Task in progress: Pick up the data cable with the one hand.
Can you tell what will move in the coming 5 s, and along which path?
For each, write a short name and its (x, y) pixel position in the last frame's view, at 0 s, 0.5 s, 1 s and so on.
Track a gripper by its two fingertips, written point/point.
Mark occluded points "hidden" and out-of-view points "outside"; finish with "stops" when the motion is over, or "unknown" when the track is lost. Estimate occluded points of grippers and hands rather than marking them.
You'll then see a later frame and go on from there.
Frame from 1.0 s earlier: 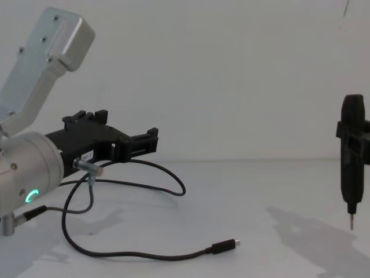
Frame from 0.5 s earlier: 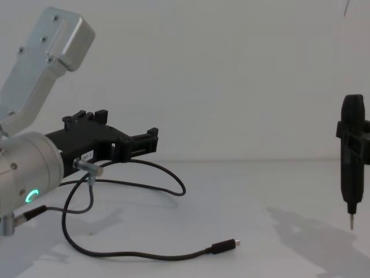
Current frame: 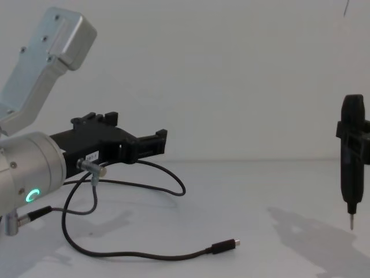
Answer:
left gripper: (164, 136)/(114, 118) (180, 143)/(134, 126) (183, 160)/(146, 142) (154, 193)/(132, 173) (140, 213)/(123, 193) (155, 227)/(138, 205) (162, 242)/(146, 213) (160, 249)/(145, 215) (158, 258)/(147, 223) (156, 262)/(149, 233) (153, 257)/(151, 243)

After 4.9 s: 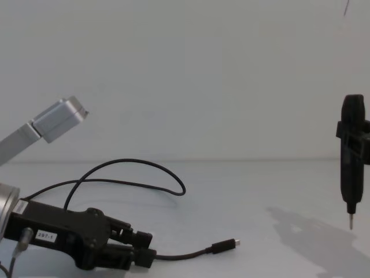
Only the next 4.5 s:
black data cable: (128, 210) (124, 209) (124, 198) (131, 173) (138, 167) (142, 171) (144, 173) stops
black test pen: (352, 154) (352, 154) (352, 154) (352, 154) (352, 154) (343, 127) (328, 85) (316, 71) (301, 62) (291, 60)
left gripper: (154, 259)/(151, 242) (147, 251)/(149, 247) (151, 231)/(153, 227) (167, 179)/(168, 175) (182, 166)/(181, 161) (190, 171)/(189, 167) (191, 174)/(191, 170) stops
right gripper: (339, 130)/(354, 129) (339, 130)/(354, 129) (339, 130)/(354, 129) (339, 130)/(354, 129) (339, 130)/(354, 129) (331, 103)/(346, 103) (319, 58)/(332, 59) (309, 40)/(321, 43) (295, 32)/(307, 35) (285, 31)/(296, 34)

